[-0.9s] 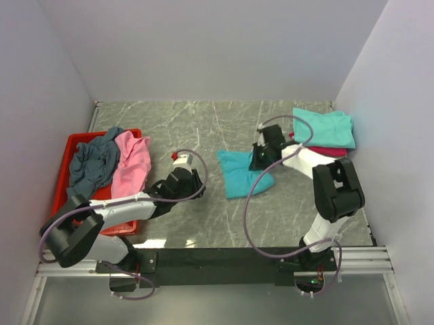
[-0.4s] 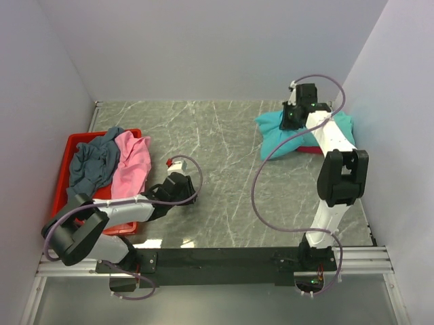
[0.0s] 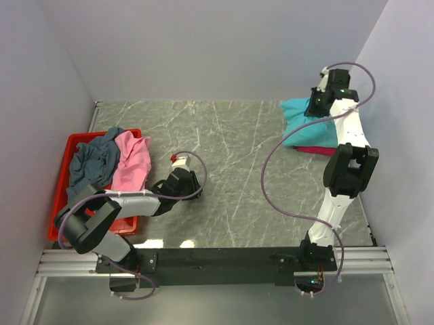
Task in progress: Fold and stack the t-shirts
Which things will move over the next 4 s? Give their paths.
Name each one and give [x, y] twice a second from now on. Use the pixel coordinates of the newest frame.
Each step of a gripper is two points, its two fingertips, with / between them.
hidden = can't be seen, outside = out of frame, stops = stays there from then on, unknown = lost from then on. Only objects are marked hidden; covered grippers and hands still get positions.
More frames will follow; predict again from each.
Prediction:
folded blue t-shirt: [311, 125] [320, 123] [321, 128] stops
robot's left gripper: [195, 190]/[202, 190] [196, 190]/[203, 189] [196, 191]/[202, 190] [195, 191]/[201, 191] [192, 194]/[198, 193] [188, 188]/[194, 188] [181, 182]/[186, 182] [174, 181]/[182, 180] [168, 181]/[182, 179]
robot's right gripper: [305, 114]/[306, 115] [320, 111]/[321, 111] [323, 125]/[324, 125] [326, 123]/[342, 127] [341, 113]/[362, 121] [312, 126]/[333, 135] [243, 168]/[263, 167] [237, 182]/[256, 180] [237, 182]/[255, 180]

